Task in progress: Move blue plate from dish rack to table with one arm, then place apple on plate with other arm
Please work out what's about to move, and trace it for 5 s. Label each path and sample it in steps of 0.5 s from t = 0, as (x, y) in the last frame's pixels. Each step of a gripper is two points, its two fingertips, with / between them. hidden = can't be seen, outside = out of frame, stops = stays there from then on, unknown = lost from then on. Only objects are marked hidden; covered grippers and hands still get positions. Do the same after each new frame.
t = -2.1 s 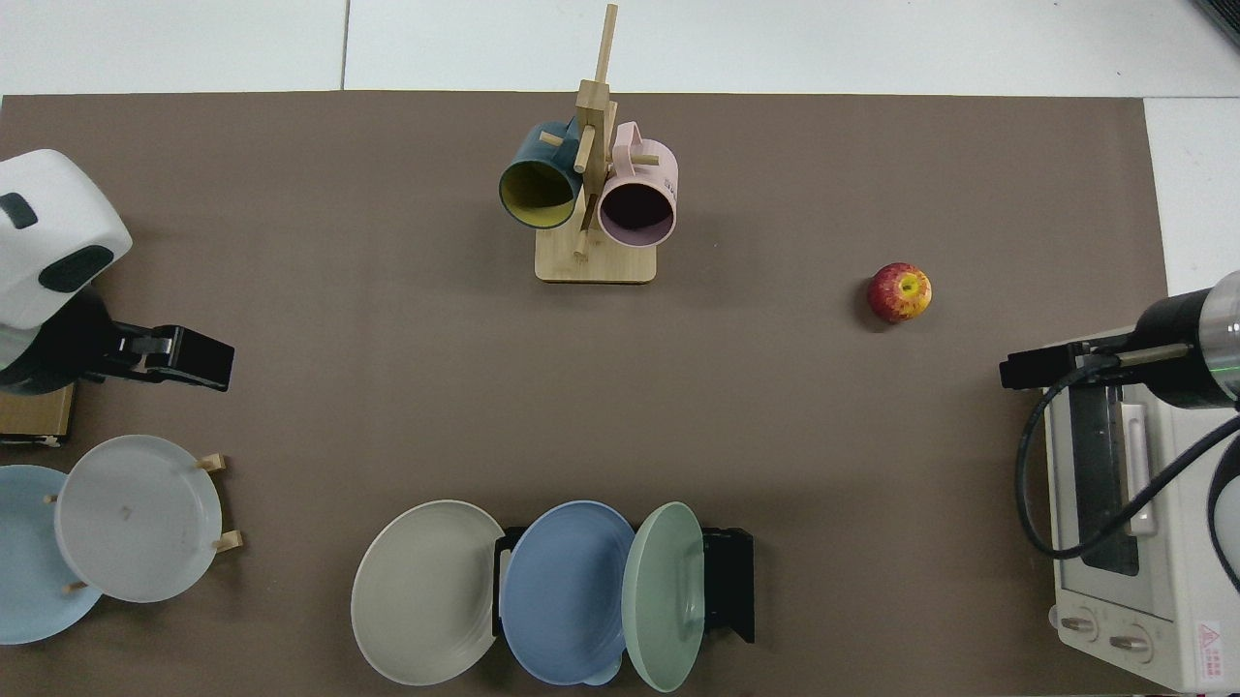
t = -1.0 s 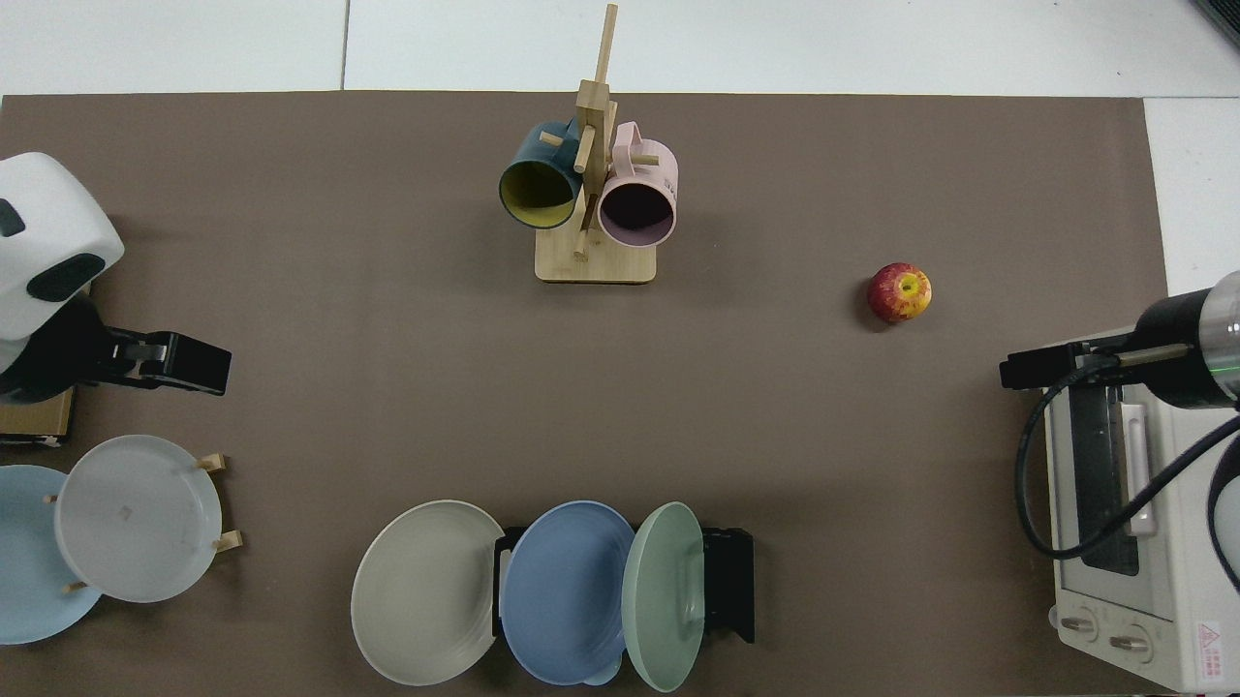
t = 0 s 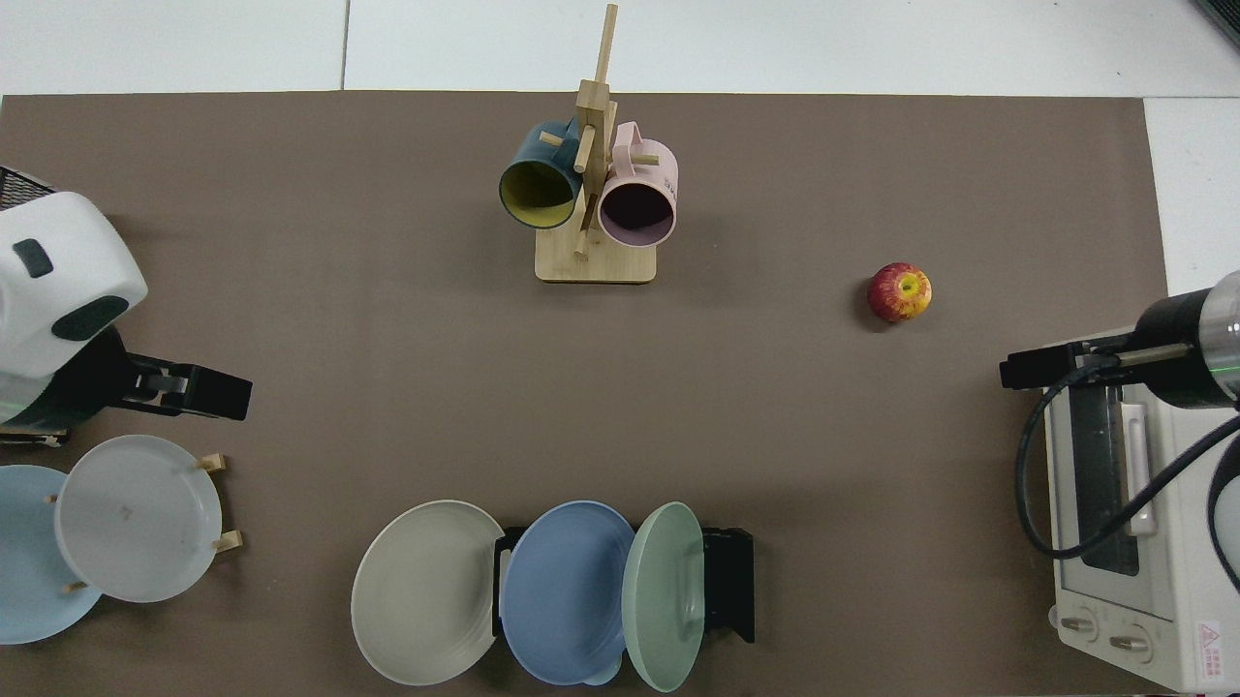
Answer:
blue plate: (570, 592) (570, 592) (570, 592) (571, 593) (562, 580) (512, 525) (487, 471) (500, 418) (558, 380) (580, 381) (603, 381)
robot's left gripper: (271, 416)/(165, 402) (451, 501)/(368, 481) (544, 571)/(470, 548) (568, 603)/(516, 583) (552, 593)/(543, 590) (482, 531)/(472, 528) (464, 440)/(456, 440) (475, 378)/(470, 380) (535, 390)/(527, 390) (558, 391)/(527, 392) (548, 388)/(499, 390)
robot's right gripper: (1107, 367)/(1011, 376) (1107, 367)/(1011, 376) (1107, 367)/(1011, 376) (1107, 367)/(1011, 376) (1107, 367)/(1011, 376) (1107, 367)/(1011, 376) (1107, 367)/(1011, 376) (1107, 367)/(1011, 376) (1107, 367)/(1011, 376) (1107, 367)/(1011, 376) (1132, 336)/(1033, 344)

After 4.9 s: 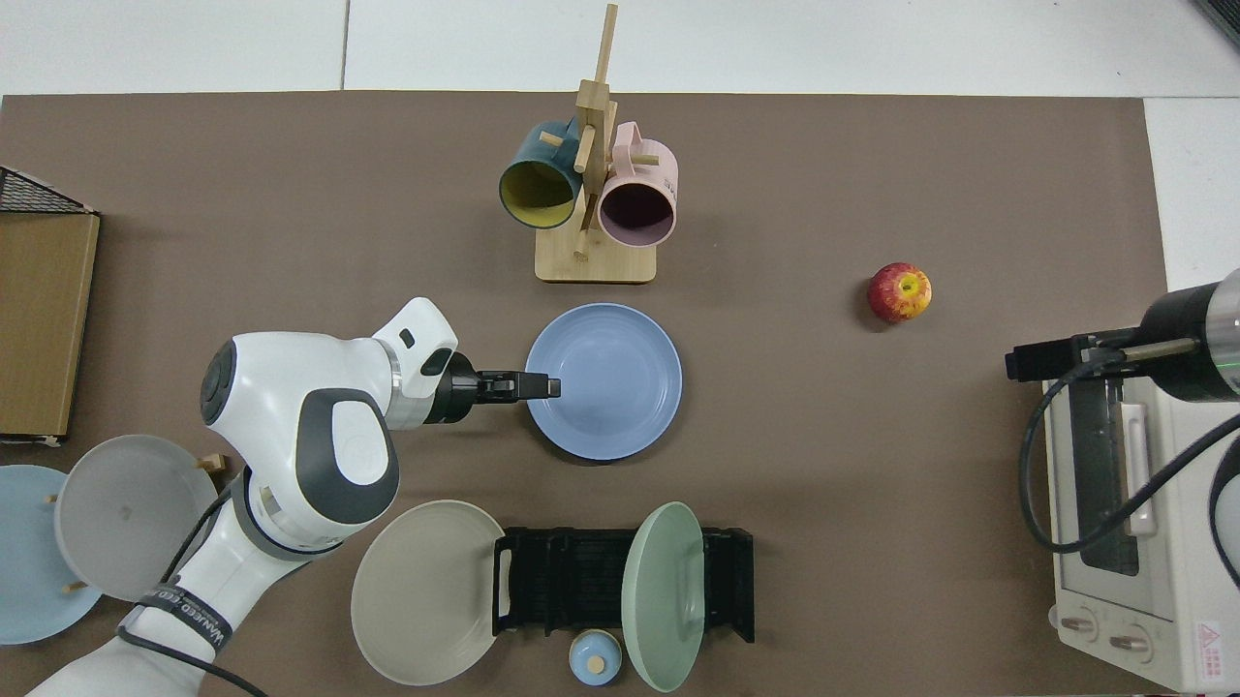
red apple: (899, 292) (899, 292) (899, 292) (899, 292) (899, 292) (899, 292) (906, 279) (863, 281) (796, 306) hidden hidden
robot's left gripper: (556, 386)/(514, 389) (504, 407)/(443, 402) (417, 413)/(331, 397) (281, 367)/(168, 349) (238, 365)/(120, 351) (222, 365)/(104, 354) (204, 372)/(83, 362) stops
robot's right gripper: (1120, 350)/(1022, 359) (1129, 322)/(1031, 331) (1023, 294)/(942, 303) (960, 282)/(892, 292) (941, 284)/(876, 294) (933, 285)/(869, 296) (926, 279)/(875, 288) (927, 264)/(866, 268) (740, 351)/(675, 352) (611, 409)/(554, 410) (624, 391)/(570, 389)

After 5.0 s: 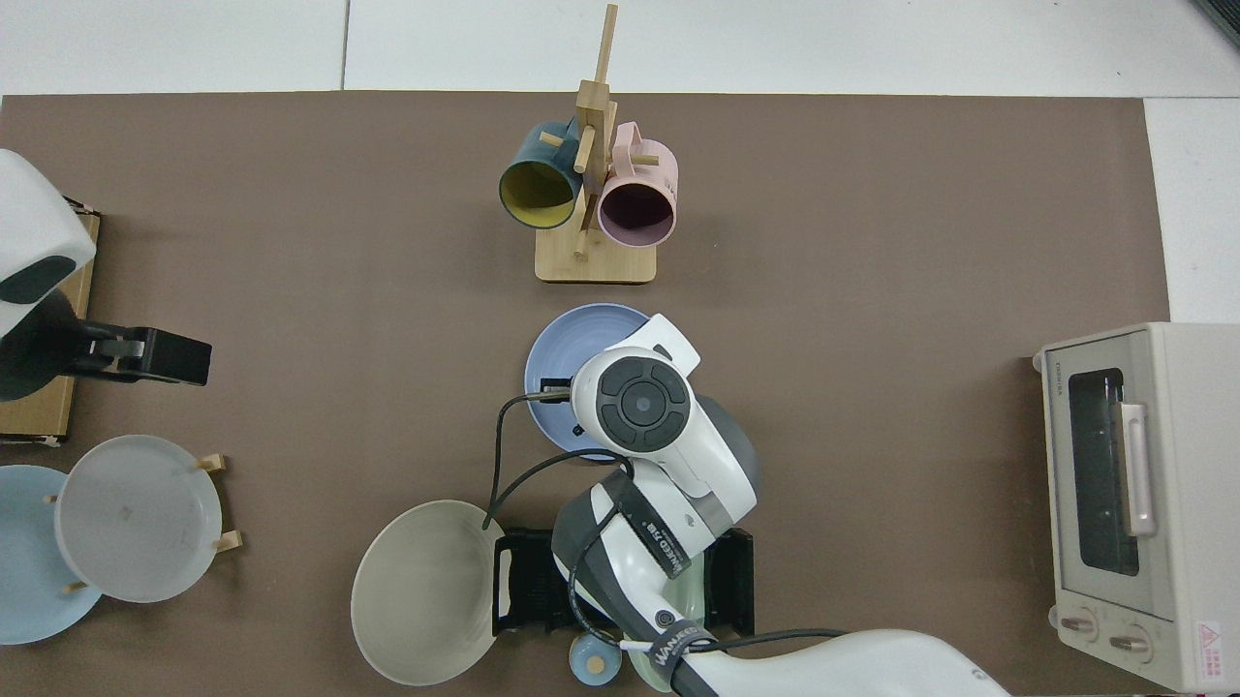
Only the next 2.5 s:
robot's right gripper: (624, 391)/(570, 389) (633, 388)/(579, 386) (672, 359)/(600, 351) (947, 321)/(858, 316) (1113, 345)/(1020, 352) (1116, 345)/(1020, 354)

